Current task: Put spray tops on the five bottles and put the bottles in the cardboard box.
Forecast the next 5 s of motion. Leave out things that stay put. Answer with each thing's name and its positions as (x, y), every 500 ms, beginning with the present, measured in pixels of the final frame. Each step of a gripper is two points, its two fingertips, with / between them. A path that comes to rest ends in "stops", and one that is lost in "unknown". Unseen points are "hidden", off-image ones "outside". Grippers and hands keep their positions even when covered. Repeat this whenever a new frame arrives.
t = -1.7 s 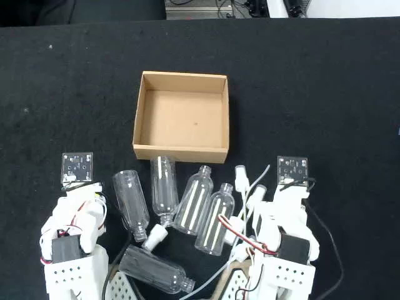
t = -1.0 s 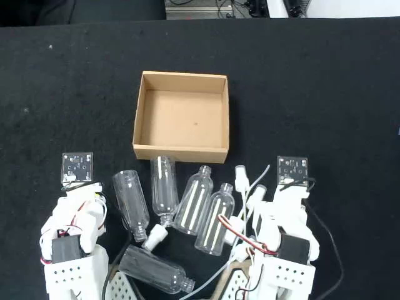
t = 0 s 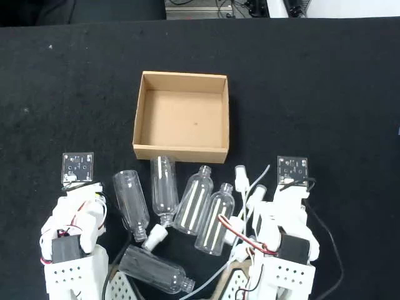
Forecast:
clear plastic bottle: (132, 204) (132, 204) (132, 204) (127, 203) (105, 195) (83, 188) (43, 187) (38, 186) (38, 186) (42, 179) (56, 163)
left gripper: (82, 200)/(89, 200) (90, 195)/(110, 194) (97, 190)/(130, 188) (100, 185)/(143, 182) (84, 180)/(123, 176) (68, 175)/(103, 169) (30, 190)/(60, 172) (23, 191)/(49, 166) (14, 195)/(33, 188) (19, 193)/(33, 192) (32, 169)/(44, 167)

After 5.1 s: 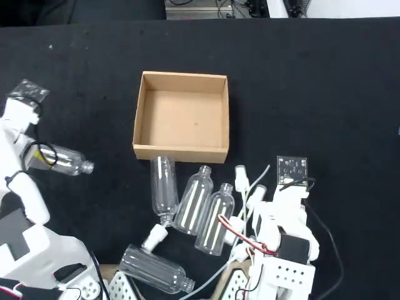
clear plastic bottle: (59, 159) (66, 158) (73, 157) (73, 156) (73, 157) (64, 154) (56, 160) (62, 162) (80, 149) (89, 153) (89, 153)
left gripper: (35, 163)/(47, 161) (49, 153)/(66, 163) (63, 144)/(84, 165) (73, 141)/(95, 165) (76, 143)/(96, 171) (65, 140)/(86, 170) (51, 148)/(76, 167) (50, 153)/(79, 156) (66, 138)/(94, 136) (74, 144)/(102, 141) (74, 144)/(102, 141)
right gripper: (279, 203)/(285, 204) (279, 203)/(285, 204) (279, 203)/(285, 204) (279, 203)/(285, 204) (279, 203)/(285, 204) (279, 203)/(285, 204) (276, 202)/(283, 202) (281, 195)/(287, 194) (287, 183)/(296, 180) (246, 177)/(262, 171) (236, 182)/(255, 175)

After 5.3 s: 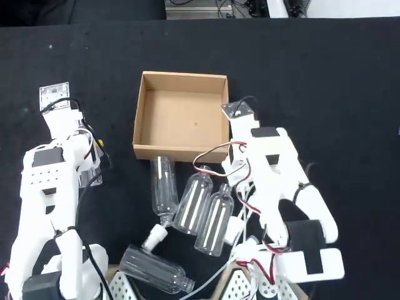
clear plastic bottle: (89, 153) (89, 154) (89, 158) (89, 158) (89, 158) (89, 158) (89, 158) (88, 158) (86, 158) (76, 145) (88, 137)
white spray top with tube: (242, 189) (256, 185) (283, 170) hidden hidden hidden hidden hidden (227, 91) (167, 76) (141, 64)
left gripper: (74, 144)/(102, 141) (74, 145)/(102, 142) (74, 148)/(103, 146) (74, 148)/(103, 146) (74, 148)/(103, 146) (74, 148)/(103, 146) (74, 148)/(103, 146) (73, 148)/(102, 146) (72, 148)/(100, 146) (62, 139)/(94, 137) (75, 133)/(108, 129)
right gripper: (234, 182)/(251, 176) (248, 173)/(261, 170) (289, 151)/(302, 149) (343, 174)/(355, 172) (342, 178)/(353, 175) (341, 181)/(351, 178) (341, 181)/(351, 178) (298, 148)/(313, 143) (228, 92)/(249, 84) (151, 66)/(173, 56) (124, 54)/(147, 43)

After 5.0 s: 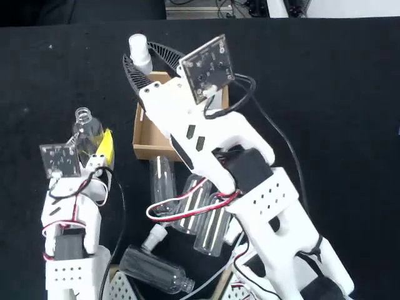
clear plastic bottle: (88, 137) (84, 130) (83, 128) (95, 124) (124, 125) (144, 130) (144, 130) (141, 129) (136, 128) (130, 126) (107, 122)
white spray top with tube: (141, 64) (139, 61) (145, 62) (166, 52) (190, 38) (194, 31) (176, 53) (160, 72) (144, 90) (127, 107) (104, 102)
left gripper: (75, 133)/(108, 129) (71, 124)/(104, 118) (68, 122)/(103, 115) (80, 119)/(116, 113) (108, 118)/(146, 117) (130, 121)/(168, 124) (130, 121)/(169, 124) (126, 121)/(165, 123) (120, 120)/(158, 122) (114, 119)/(152, 121) (91, 116)/(130, 112)
right gripper: (124, 54)/(147, 43) (123, 51)/(146, 40) (130, 54)/(154, 42) (153, 42)/(178, 32) (180, 23)/(209, 19) (184, 16)/(216, 13) (164, 39)/(196, 31) (162, 53)/(191, 42) (172, 62)/(197, 48) (181, 71)/(202, 54) (220, 113)/(239, 109)

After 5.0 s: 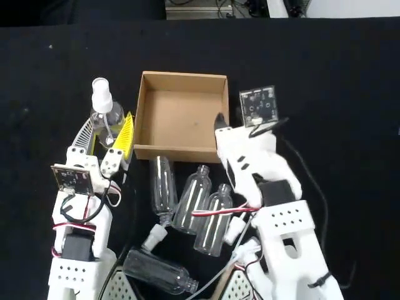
clear plastic bottle: (107, 122) (115, 112) (134, 93) (143, 88) (81, 86) hidden hidden hidden hidden hidden hidden
white spray top with tube: (104, 102) (109, 96) (132, 72) (143, 64) (76, 61) hidden hidden hidden hidden hidden hidden
left gripper: (91, 116)/(130, 112) (99, 101)/(136, 99) (122, 81)/(153, 81) (132, 76)/(161, 77) (68, 74)/(101, 69) outside outside outside outside (0, 176)/(0, 151) outside
right gripper: (220, 113)/(239, 109) (219, 118)/(238, 115) (219, 119)/(236, 116) (217, 124)/(235, 121) (214, 126)/(232, 126) (214, 126)/(232, 126) (215, 126)/(232, 126) (216, 126)/(233, 126) stops

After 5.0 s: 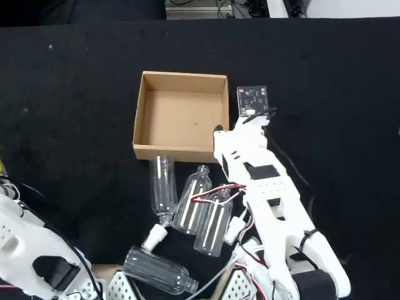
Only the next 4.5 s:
right gripper: (219, 125)/(236, 125) (219, 125)/(236, 125) (219, 125)/(236, 125) (219, 125)/(236, 125) (219, 125)/(236, 125) (219, 125)/(236, 125) (219, 125)/(236, 125) (219, 126)/(237, 126) (219, 130)/(236, 129) (220, 136)/(237, 132)

